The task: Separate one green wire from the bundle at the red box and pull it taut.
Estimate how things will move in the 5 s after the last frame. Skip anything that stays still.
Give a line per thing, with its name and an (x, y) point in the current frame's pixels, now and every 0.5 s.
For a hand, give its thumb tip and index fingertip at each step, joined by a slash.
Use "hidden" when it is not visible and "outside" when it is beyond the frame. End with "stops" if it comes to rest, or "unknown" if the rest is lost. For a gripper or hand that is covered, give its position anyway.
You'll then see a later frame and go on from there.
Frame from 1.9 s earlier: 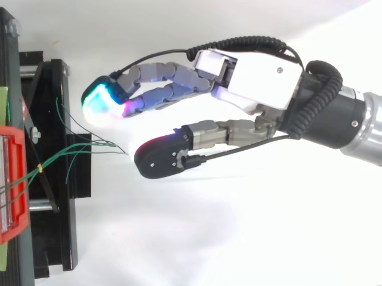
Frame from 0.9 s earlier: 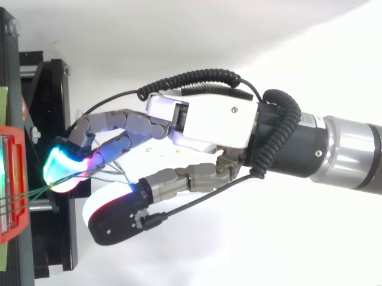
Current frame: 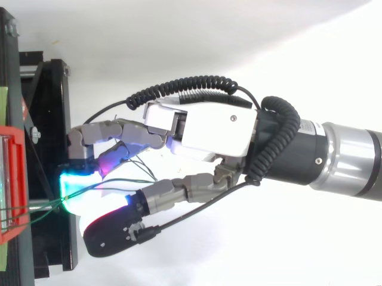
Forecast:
green wire bundle: (90, 187) (82, 184) (87, 185) (87, 185) (88, 186) (88, 188) (88, 186) (91, 184) (87, 193) (83, 203) (82, 198)
five-fingered robot hand: (82, 237)/(82, 216) (68, 226)/(75, 214) (57, 240)/(64, 222) (43, 226)/(60, 223) (37, 223)/(59, 225) (51, 244)/(62, 226) (40, 219)/(65, 221) (42, 222)/(68, 217) (46, 228)/(70, 218) (51, 226)/(70, 215) (65, 195)/(70, 191)

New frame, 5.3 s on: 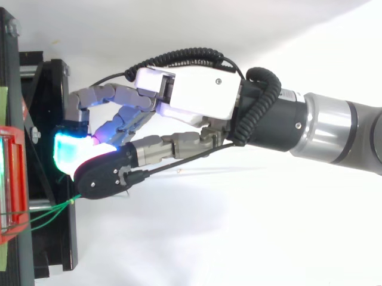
green wire bundle: (82, 195) (81, 205) (80, 215) (82, 221) (88, 221) (96, 221) (107, 220) stops
five-fingered robot hand: (73, 176)/(70, 176) (67, 210)/(65, 200) (60, 244)/(60, 223) (56, 263)/(60, 238) (59, 261)/(69, 239) (61, 258)/(79, 241) (66, 257)/(90, 240) (74, 262)/(94, 237) (77, 266)/(95, 237) (80, 270)/(95, 237) (79, 269)/(95, 237)

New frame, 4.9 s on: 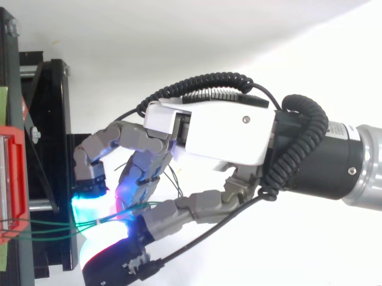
green wire bundle: (109, 217) (109, 219) (109, 217) (108, 219) (109, 220) (110, 216) (110, 219) (108, 226) (106, 231) (106, 232) (100, 229)
five-fingered robot hand: (82, 273)/(95, 237) (70, 252)/(95, 235) (73, 260)/(95, 235) (83, 267)/(96, 236) (70, 254)/(96, 234) (76, 251)/(98, 232) (79, 257)/(97, 233) (83, 260)/(97, 234) (86, 263)/(97, 235) (86, 265)/(96, 237) (74, 263)/(87, 241)

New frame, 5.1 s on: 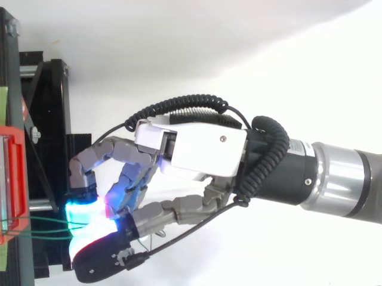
green wire bundle: (99, 229) (98, 228) (107, 225) (115, 220) (115, 212) (115, 205) (115, 205) (115, 201) (115, 192) (115, 184) (115, 180)
five-fingered robot hand: (72, 262)/(85, 242) (66, 263)/(82, 243) (78, 267)/(94, 241) (86, 264)/(104, 236) (80, 252)/(103, 227) (75, 240)/(102, 218) (79, 242)/(102, 214) (71, 219)/(101, 207) (64, 192)/(101, 195) (74, 188)/(107, 186) (80, 184)/(111, 183)

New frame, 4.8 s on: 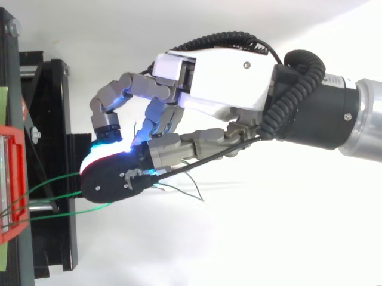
green wire bundle: (115, 181) (115, 180) (115, 184) (116, 188) (118, 192) (121, 197) (125, 203) (126, 204) (125, 204) (125, 200) (123, 200)
five-fingered robot hand: (79, 179)/(112, 182) (80, 192)/(109, 185) (77, 195)/(108, 188) (75, 197)/(108, 192) (74, 202)/(108, 196) (80, 214)/(113, 203) (87, 226)/(117, 210) (92, 234)/(119, 211) (99, 242)/(117, 209) (97, 235)/(118, 203) (90, 236)/(104, 203)

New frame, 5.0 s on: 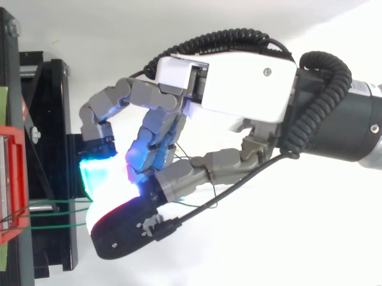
green wire bundle: (123, 200) (128, 196) (128, 195) (127, 194) (127, 194) (125, 195) (122, 197) (103, 192) (101, 188) stops
five-fingered robot hand: (90, 236)/(104, 203) (87, 229)/(104, 203) (96, 240)/(104, 205) (88, 230)/(103, 205) (86, 230)/(103, 206) (85, 227)/(104, 206) (81, 218)/(104, 206) (80, 220)/(95, 206) (85, 216)/(101, 203) (107, 204)/(121, 195) (107, 206)/(121, 197)

